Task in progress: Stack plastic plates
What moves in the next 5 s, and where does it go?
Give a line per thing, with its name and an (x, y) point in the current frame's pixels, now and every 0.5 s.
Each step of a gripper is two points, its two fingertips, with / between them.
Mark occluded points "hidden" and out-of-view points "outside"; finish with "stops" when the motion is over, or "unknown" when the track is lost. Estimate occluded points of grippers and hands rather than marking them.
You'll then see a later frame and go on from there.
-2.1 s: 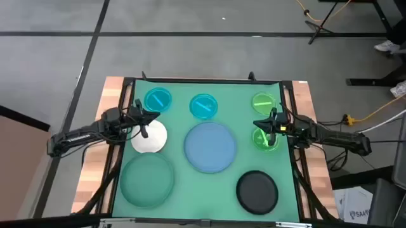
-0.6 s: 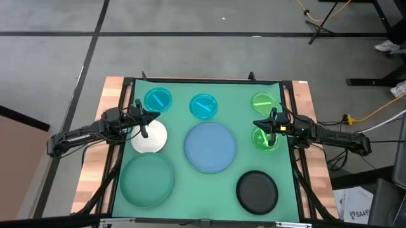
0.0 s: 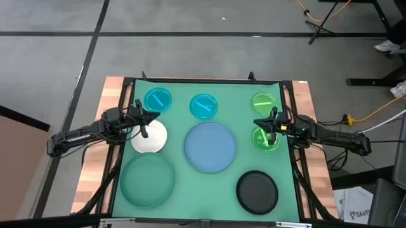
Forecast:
large green plate: (147, 180) (147, 180) (147, 180) (147, 180) (147, 180) (147, 180) (147, 180) (147, 180) (147, 180) (149, 182) (156, 186)
robot's right gripper: (254, 121)/(254, 121) (254, 121)/(254, 121) (249, 120)/(249, 120) (234, 122)/(234, 122) (207, 135)/(207, 135) (184, 150)/(184, 150) (168, 157)/(170, 152) (165, 161)/(167, 154) (162, 161)/(165, 154) (165, 164)/(168, 158) (167, 165)/(168, 163)

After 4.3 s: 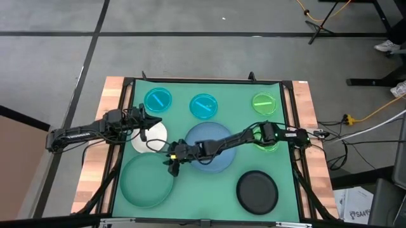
large green plate: (147, 180) (153, 184) (160, 189) (166, 193) (174, 179) (183, 165) (199, 151) (207, 147) stops
robot's right gripper: (163, 163)/(166, 157) (167, 167)/(169, 162) (167, 164)/(167, 163) (167, 163)/(167, 163) (173, 154)/(173, 154) (188, 139)/(188, 139) (209, 124)/(209, 124) (217, 126)/(217, 126) (217, 125)/(217, 125) (219, 127)/(221, 123) (228, 142)/(229, 138)

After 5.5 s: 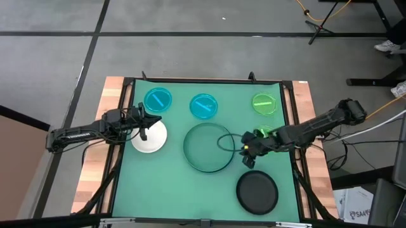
black plate: (257, 193) (257, 193) (257, 193) (257, 194) (256, 193) (251, 192) (245, 191) (229, 182) (220, 165) (212, 151) (208, 149)
robot's right gripper: (240, 154)/(242, 149) (251, 164)/(254, 161) (258, 173)/(261, 170) (259, 174)/(262, 171) (259, 176)/(261, 173) (257, 174)/(258, 174) (251, 173)/(251, 173) (238, 165)/(238, 165) (228, 145)/(228, 145) (222, 131)/(222, 131) (220, 135)/(220, 135)

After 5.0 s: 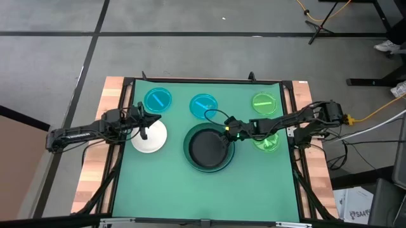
white plate: (149, 136) (149, 136) (149, 136) (149, 136) (149, 136) (149, 136) (149, 136) (149, 135) (148, 134) (148, 133) (159, 130)
robot's left gripper: (161, 116)/(161, 116) (161, 117)/(161, 117) (160, 113)/(160, 113) (163, 121)/(163, 125) (167, 128)/(168, 133) (166, 141)/(166, 146) (162, 153)/(162, 158) (160, 148)/(160, 152) (156, 145)/(157, 150) (156, 146)/(157, 148) (162, 146)/(162, 146)
robot's right gripper: (220, 135)/(220, 135) (219, 134)/(221, 132) (217, 139)/(220, 135) (208, 147)/(210, 142) (207, 147)/(210, 142) (208, 147)/(210, 142) (208, 147)/(210, 142) (208, 147)/(210, 142) (208, 147)/(210, 142) (208, 147)/(210, 142) (208, 150)/(210, 145)

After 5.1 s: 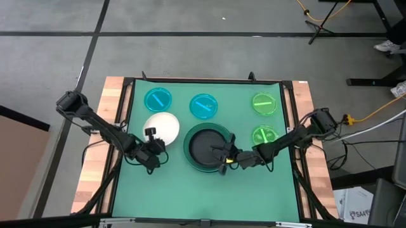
white plate: (161, 129) (189, 136) (205, 143) stops
robot's left gripper: (165, 146)/(165, 146) (187, 154)/(187, 154) (203, 160)/(203, 160) (206, 160)/(205, 162) (201, 158)/(200, 163) (189, 162)/(188, 167) (184, 155)/(184, 159) (185, 151)/(184, 156) stops
robot's right gripper: (208, 152)/(210, 147) (218, 170)/(219, 164) (230, 178)/(232, 172) (228, 175)/(230, 169) (227, 173)/(228, 167) (225, 169)/(227, 163) (222, 153)/(224, 148) (242, 154)/(244, 149) (254, 152)/(259, 146) (252, 148)/(256, 143) (253, 144)/(257, 141)

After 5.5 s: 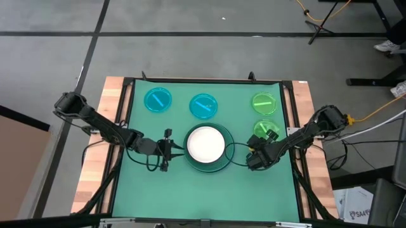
small translucent green plate: (266, 131) (251, 133) (235, 134) (212, 142) (207, 143) stops
robot's left gripper: (185, 150)/(185, 154) (183, 155)/(182, 159) (182, 157)/(181, 162) (182, 157)/(181, 162) (182, 157)/(181, 162) (182, 157)/(181, 162) (181, 155)/(180, 159) (170, 132)/(170, 135) (165, 116)/(167, 120) (160, 110)/(162, 114) (159, 108)/(160, 112)
robot's right gripper: (257, 141)/(257, 141) (248, 143)/(248, 143) (235, 143)/(235, 143) (219, 155)/(219, 155) (212, 158)/(212, 158) (210, 156)/(210, 155) (209, 158)/(210, 153) (207, 168)/(208, 162) (205, 172)/(206, 166) stops

